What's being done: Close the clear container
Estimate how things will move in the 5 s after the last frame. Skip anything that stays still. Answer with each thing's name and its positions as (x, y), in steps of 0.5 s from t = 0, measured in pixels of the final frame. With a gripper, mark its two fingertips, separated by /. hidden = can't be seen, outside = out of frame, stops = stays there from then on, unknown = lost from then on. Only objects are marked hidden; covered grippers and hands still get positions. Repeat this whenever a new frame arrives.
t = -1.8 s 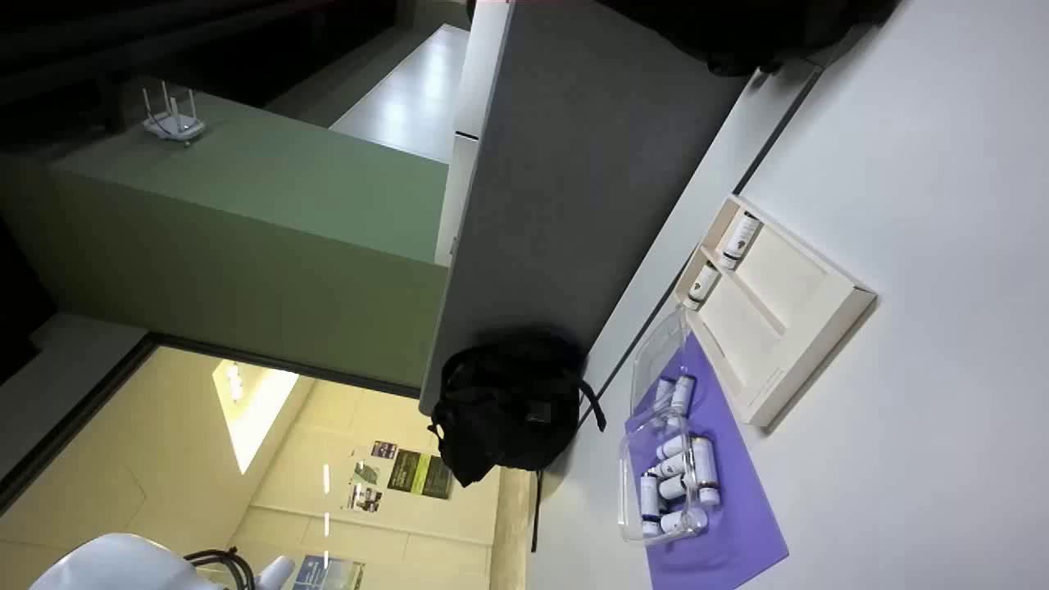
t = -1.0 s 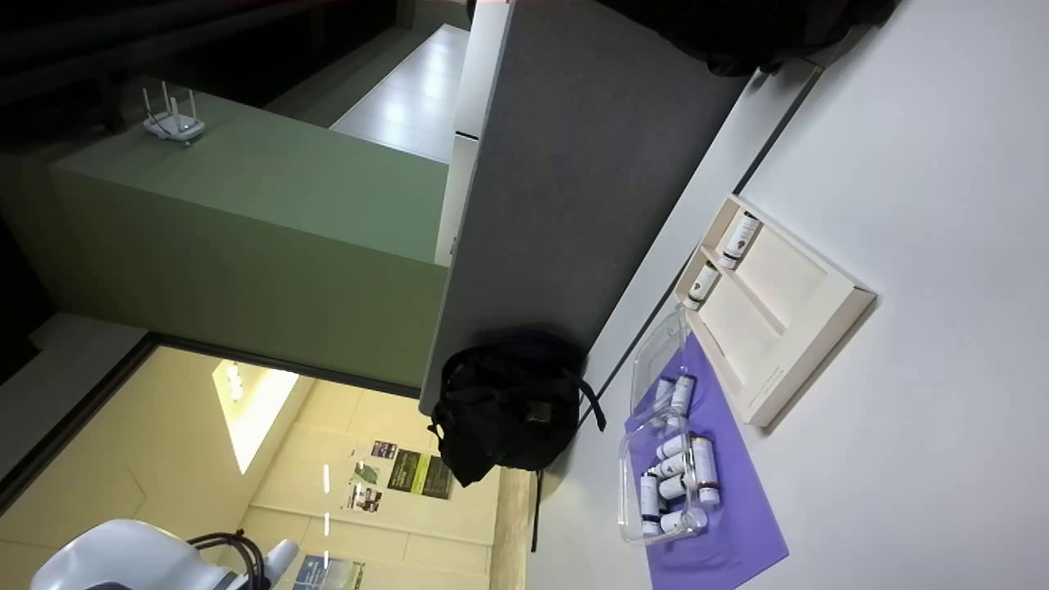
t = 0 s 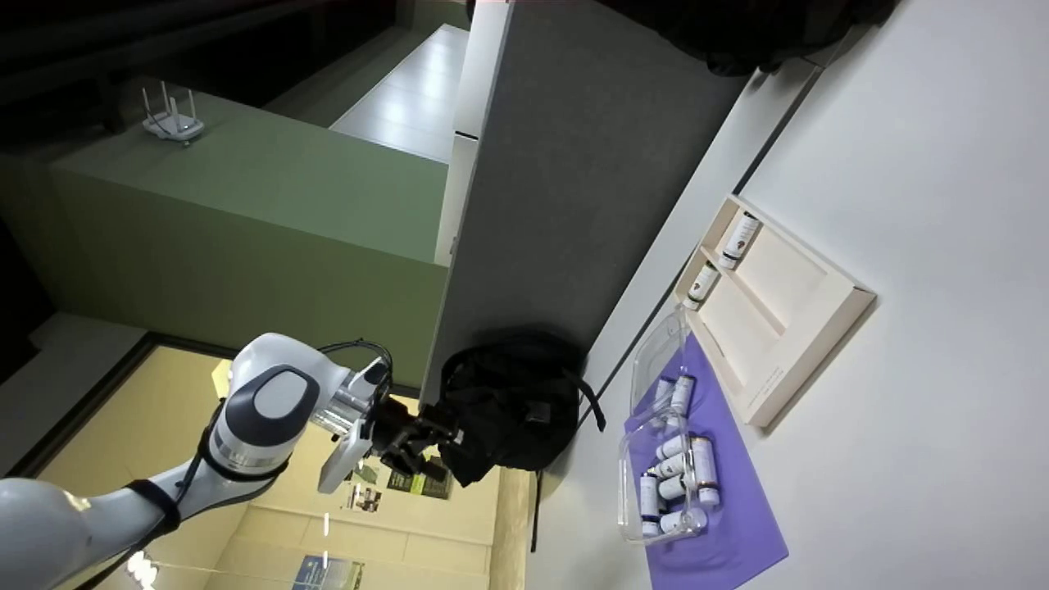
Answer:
gripper: (472, 449)/(445, 475) (474, 429)/(452, 456) (490, 410)/(473, 443) (531, 371)/(525, 411) (535, 373)/(528, 411) (538, 359)/(534, 399) (565, 344)/(570, 384) (604, 351)/(613, 391) (611, 347)/(620, 388) (619, 349)/(628, 391) (627, 355)/(633, 397)

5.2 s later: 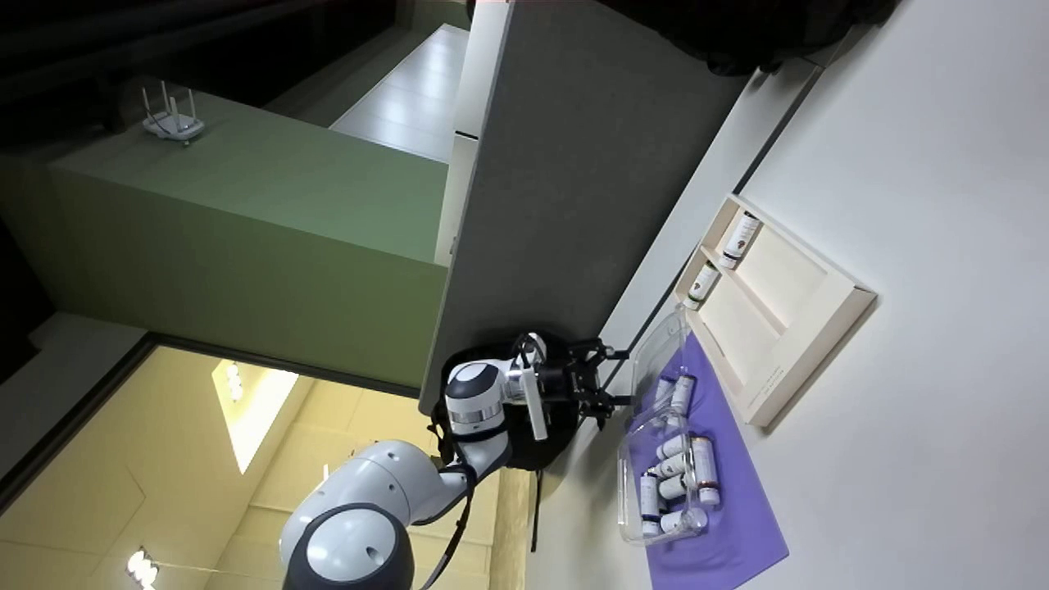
clear plastic container with hinged lid: (662, 434) (662, 434) (662, 433) (666, 433) (670, 433) (675, 433) (679, 432) stops
gripper: (628, 358)/(634, 400) (628, 361)/(634, 404) (626, 360)/(632, 404) (618, 351)/(625, 395) (621, 340)/(628, 384) (627, 319)/(636, 364) (633, 304)/(645, 347) (640, 298)/(655, 338) (652, 305)/(665, 339) (668, 317)/(681, 345) (664, 324)/(682, 352)

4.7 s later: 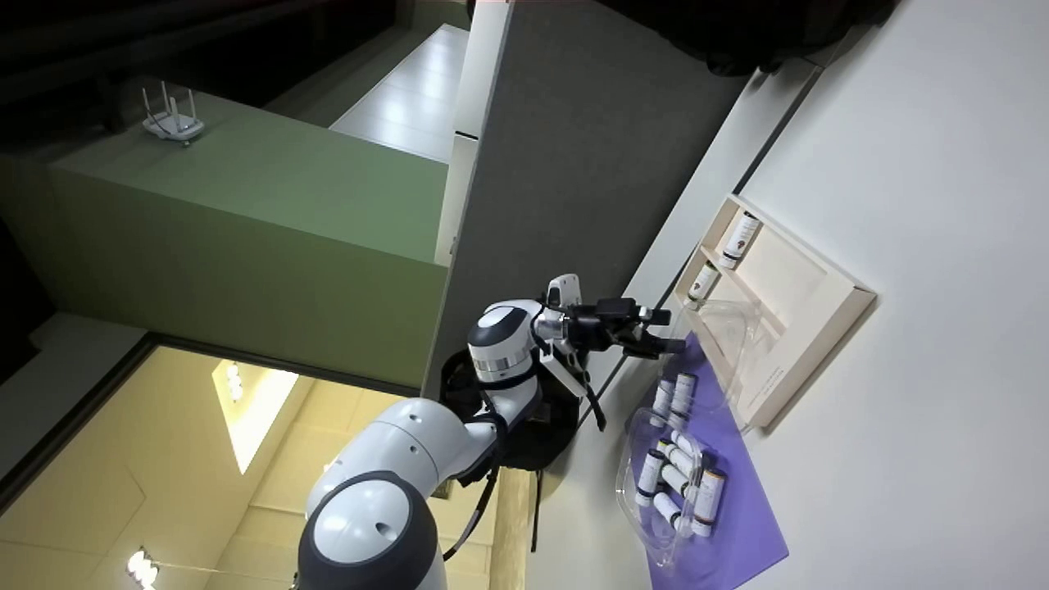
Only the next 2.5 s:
clear plastic container with hinged lid: (685, 431) (683, 432) (680, 433) (663, 449) (644, 467) (658, 486)
gripper: (670, 319)/(683, 348) (656, 324)/(676, 352) (628, 321)/(658, 349) (592, 324)/(628, 352) (592, 363)/(620, 396) (587, 395)/(602, 432)

